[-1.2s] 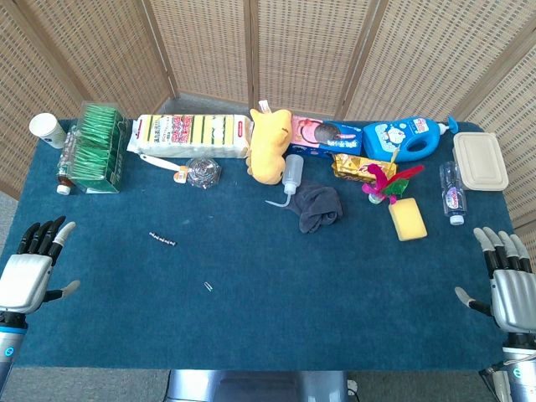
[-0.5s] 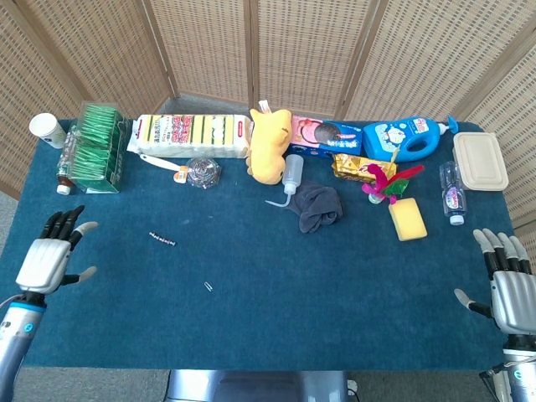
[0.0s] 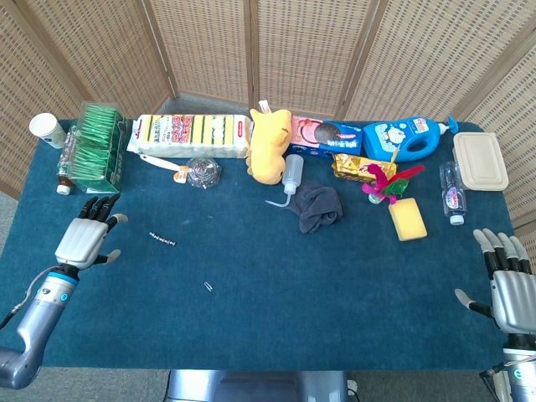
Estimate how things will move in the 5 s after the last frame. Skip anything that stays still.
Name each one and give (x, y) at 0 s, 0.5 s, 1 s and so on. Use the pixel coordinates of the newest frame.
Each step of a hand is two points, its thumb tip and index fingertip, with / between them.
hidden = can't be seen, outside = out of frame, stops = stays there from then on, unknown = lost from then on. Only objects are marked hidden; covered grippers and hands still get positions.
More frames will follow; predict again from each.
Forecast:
left robot hand: (119, 252)/(126, 220) (131, 246)/(137, 224) (141, 244)/(147, 226) (148, 242)/(155, 225) (150, 241)/(156, 225) (151, 240)/(156, 228) stops

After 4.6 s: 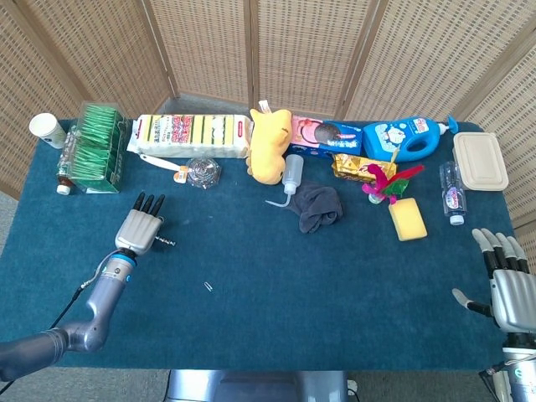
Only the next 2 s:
left robot hand: (152, 238)/(155, 232) (152, 238)/(155, 232) (152, 236)/(156, 231) (154, 232)/(157, 226) (164, 240)/(169, 234)

